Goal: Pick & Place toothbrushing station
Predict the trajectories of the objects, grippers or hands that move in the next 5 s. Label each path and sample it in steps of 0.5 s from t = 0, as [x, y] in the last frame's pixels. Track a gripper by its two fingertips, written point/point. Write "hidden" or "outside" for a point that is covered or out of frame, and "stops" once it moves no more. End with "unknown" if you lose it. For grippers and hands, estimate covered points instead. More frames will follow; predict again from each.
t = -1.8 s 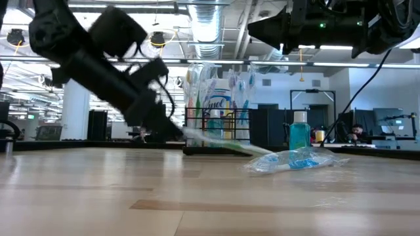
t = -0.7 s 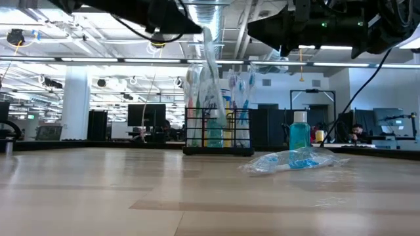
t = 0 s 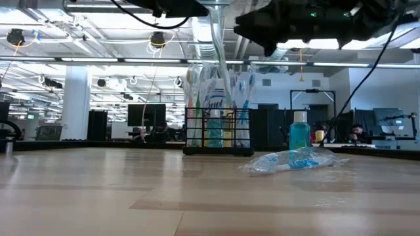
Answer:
green toothbrush in clear wrapper: [222, 60] [219, 62] [217, 64] [216, 66] [217, 66] [222, 61] [240, 58] [244, 58] [243, 64] [241, 84] [241, 96]
robot's right gripper: [236, 22]/[235, 30] [209, 32]/[208, 40] [201, 35]/[201, 42] [201, 39]/[201, 39] [202, 37]/[202, 37] [208, 36]/[208, 36] [228, 34]/[228, 34] [234, 42]/[234, 42] [234, 51]/[234, 51] [231, 65]/[231, 65] [229, 72]/[229, 72]

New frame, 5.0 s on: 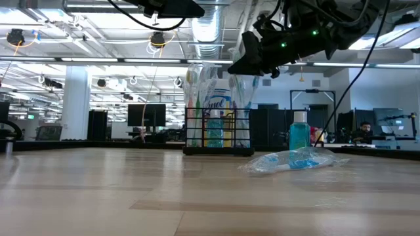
green toothbrush in clear wrapper: [241, 96] [241, 98] [241, 100] [248, 105] [250, 105] stops
robot's right gripper: [229, 72]/[229, 72] [232, 75]/[234, 76] [230, 75]/[234, 77] [235, 64]/[240, 68] [258, 59]/[261, 63] [282, 72]/[284, 75] [307, 86]/[306, 89] [315, 111]/[314, 111] [312, 129]/[311, 127] [315, 143]/[315, 141] [307, 139]/[308, 138]

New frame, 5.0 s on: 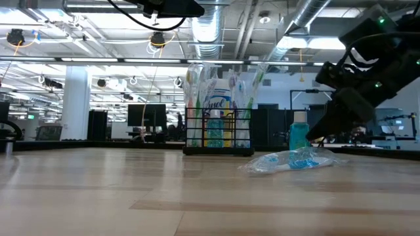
small blue mouthwash bottle: [300, 134] [298, 134] [288, 121] [278, 107] [270, 95] [263, 85] [257, 74] [252, 68] [250, 60] [247, 50] [244, 52]
robot's left gripper: [201, 13]/[204, 11] [201, 13]/[204, 11] [201, 13]/[204, 11] [208, 4]/[209, 1] [211, 2]/outside [222, 20]/[224, 16] [252, 35]/[254, 31] [251, 39]/[254, 33] stops
robot's right gripper: [307, 139]/[308, 138] [298, 149]/[298, 147] [289, 158]/[289, 157] [275, 131]/[275, 131] [256, 109]/[256, 109] [248, 97]/[248, 98] [247, 93]/[247, 94] [245, 88]/[245, 89] [242, 79]/[242, 81] [240, 73]/[240, 75] [252, 83]/[250, 85]

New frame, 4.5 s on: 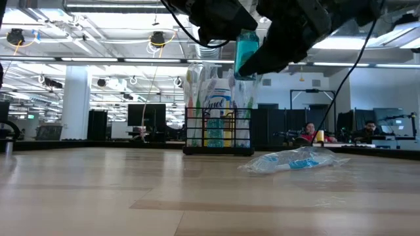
small blue mouthwash bottle: [247, 50] [244, 52] [241, 54] [239, 54] [238, 56] [238, 56] [238, 59] [226, 71] [227, 58] [216, 60] [214, 67]
robot's left gripper: [252, 40]/[256, 29] [251, 41]/[254, 31] [240, 52]/[241, 43] [239, 61]/[239, 53] [241, 59]/[241, 54] [241, 58]/[242, 55] [238, 60]/[239, 57] [226, 72]/[226, 70] [226, 60]/[227, 58] [216, 62]/[218, 60] [213, 60]/[215, 58]
robot's right gripper: [240, 73]/[240, 75] [252, 83]/[250, 85] [258, 88]/[256, 89] [245, 78]/[243, 80] [245, 79]/[243, 80] [245, 78]/[243, 80] [248, 81]/[245, 84] [263, 84]/[260, 87] [288, 100]/[284, 103] [272, 100]/[269, 103] [266, 95]/[263, 98]

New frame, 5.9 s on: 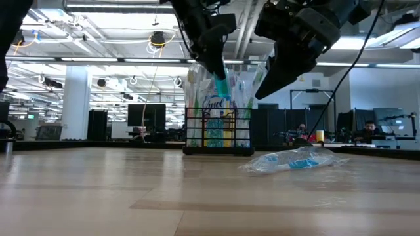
small blue mouthwash bottle: [220, 78] [220, 81] [222, 86] [225, 86] [223, 93] [221, 102] [222, 104] [221, 103] [223, 104] stops
robot's left gripper: [221, 79]/[223, 79] [222, 82]/[223, 81] [224, 81]/[226, 80] [227, 86]/[229, 86] [222, 94]/[223, 93] [223, 105]/[224, 104] [221, 104]/[223, 103] [222, 103]/[223, 101] [221, 105]/[222, 103] [224, 106]/[226, 105] [224, 108]/[226, 107]
robot's right gripper: [259, 94]/[257, 97] [259, 94]/[257, 97] [257, 93]/[255, 96] [258, 94]/[256, 97] [260, 96]/[258, 99] [261, 96]/[258, 99] [264, 123]/[261, 124] stops

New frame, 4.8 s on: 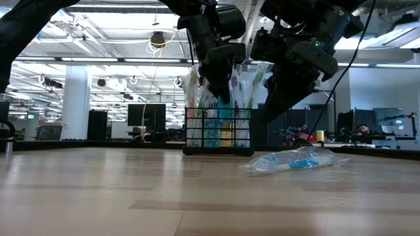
small blue mouthwash bottle: [224, 104] [225, 106] [225, 106] [224, 107] [225, 114] [226, 128] stops
robot's left gripper: [224, 106]/[226, 105] [224, 110]/[225, 109] [223, 112]/[225, 111] [223, 117]/[225, 116] [224, 115]/[226, 114] [224, 115]/[227, 114] [223, 96]/[225, 94] [223, 70]/[225, 67] [209, 40]/[210, 35] [193, 19]/[192, 11] [181, 13]/[178, 3]
robot's right gripper: [263, 122]/[260, 123] [263, 122]/[260, 123] [263, 122]/[260, 123] [263, 122]/[260, 123] [263, 122]/[260, 123] [263, 122]/[260, 123] [263, 122]/[260, 123] [262, 121]/[259, 122] [260, 120]/[258, 122] [278, 118]/[272, 120] [292, 112]/[282, 112]

